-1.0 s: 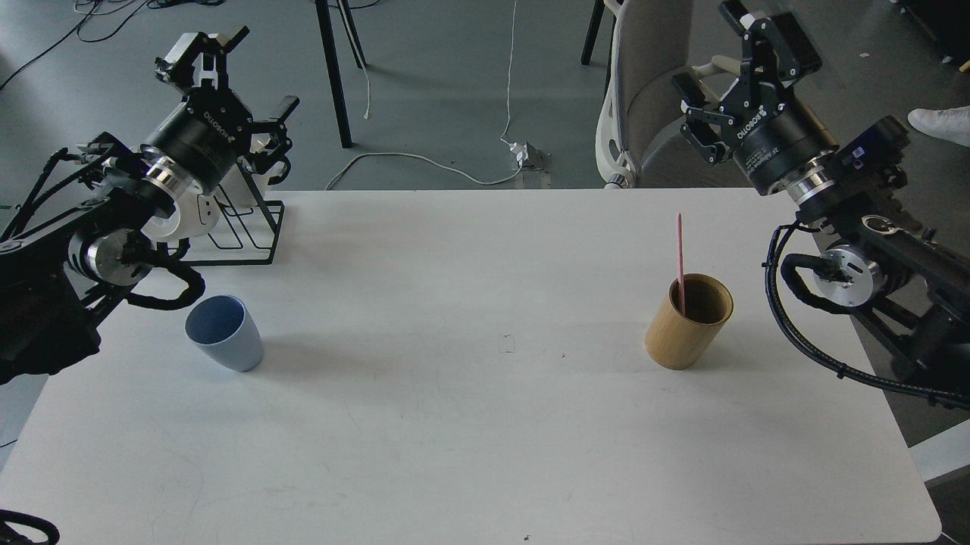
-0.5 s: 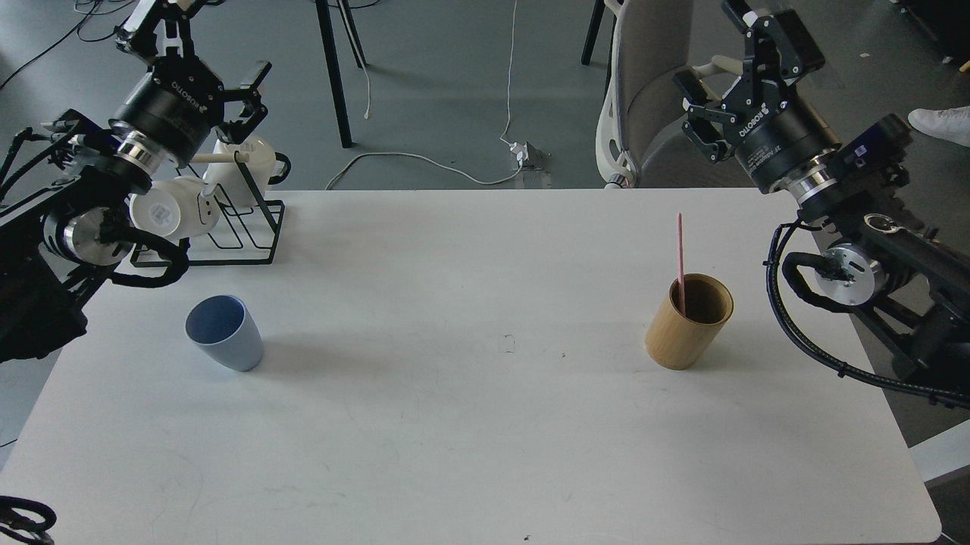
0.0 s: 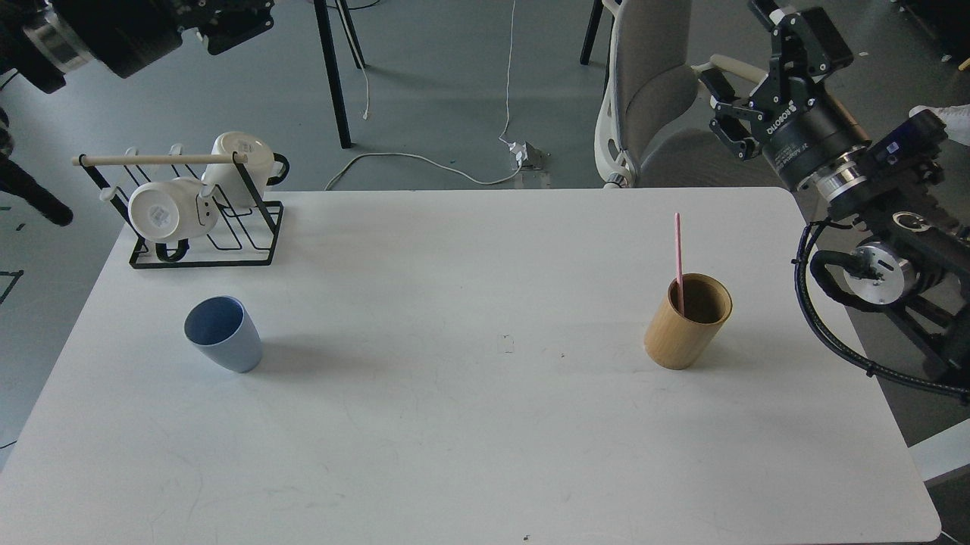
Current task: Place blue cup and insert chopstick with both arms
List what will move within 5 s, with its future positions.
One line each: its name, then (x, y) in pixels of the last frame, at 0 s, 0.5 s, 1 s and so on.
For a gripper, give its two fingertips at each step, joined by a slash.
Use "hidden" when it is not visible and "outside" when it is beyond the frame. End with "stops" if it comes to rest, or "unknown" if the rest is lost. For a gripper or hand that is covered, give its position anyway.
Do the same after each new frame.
blue cup: (224, 333) (224, 333) (224, 333) (224, 333) (224, 333) (224, 333) (338, 271) (474, 290) (493, 309) (492, 320) (493, 327)
robot's left gripper: outside (127, 230)/(69, 224) (145, 313)/(91, 300) (197, 303)/(157, 291) (215, 317)/(181, 307) (202, 314)/(201, 313) (278, 268)/(278, 268) (479, 262)/(479, 262) (478, 279)/(478, 279) (472, 298)/(467, 291) (481, 307)/(465, 286)
robot's right gripper: outside/(716, 65) (793, 15)/(749, 80) (821, 46)/(781, 107) (830, 46)/(789, 108) (840, 50)/(799, 112) (846, 65)/(807, 125) (850, 71)/(812, 130) (932, 47)/(883, 108) (934, 51)/(885, 112) (933, 54)/(884, 115) (933, 66)/(886, 125)

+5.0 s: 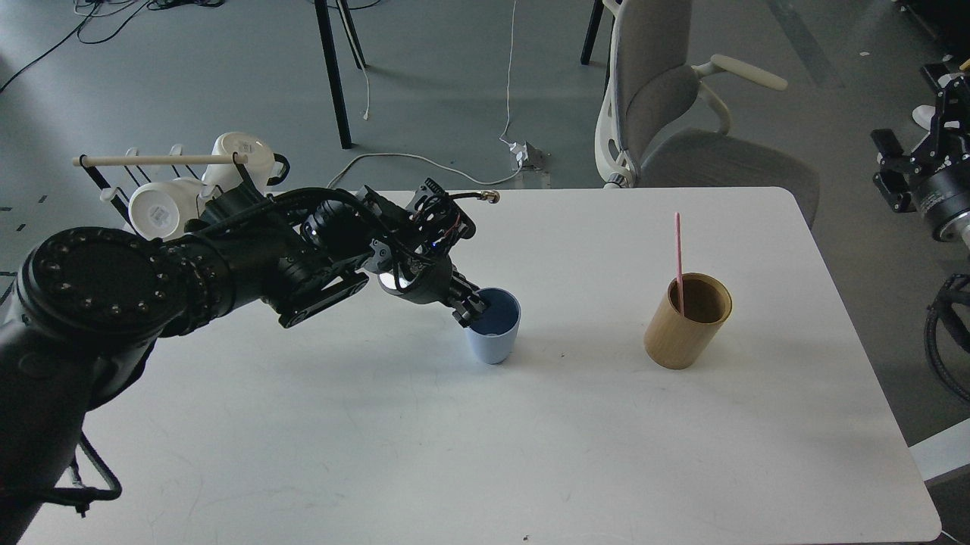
pink chopstick: (682, 282) (682, 282) (682, 282) (687, 248) (694, 201) (702, 155) (616, 165) (549, 217) (490, 265) (480, 285) (479, 288)
robot's left gripper: (480, 306)/(465, 287) (509, 249)/(468, 227) (393, 81)/(387, 130) (392, 100)/(399, 154) (387, 100)/(395, 154) (376, 115)/(385, 168) (300, 171)/(310, 221) (302, 175)/(313, 225) (301, 177)/(312, 227) (299, 151)/(312, 202) (307, 92)/(330, 148)
robot's right gripper: (933, 65)/(886, 125) (868, 82)/(852, 135) (690, 179)/(732, 168) (631, 235)/(646, 228) (653, 221)/(653, 221) (701, 66)/(701, 66) (474, 120)/(474, 120) (464, 163)/(464, 163) (454, 193)/(482, 174) (469, 129)/(508, 121) (773, 21)/(736, 80)

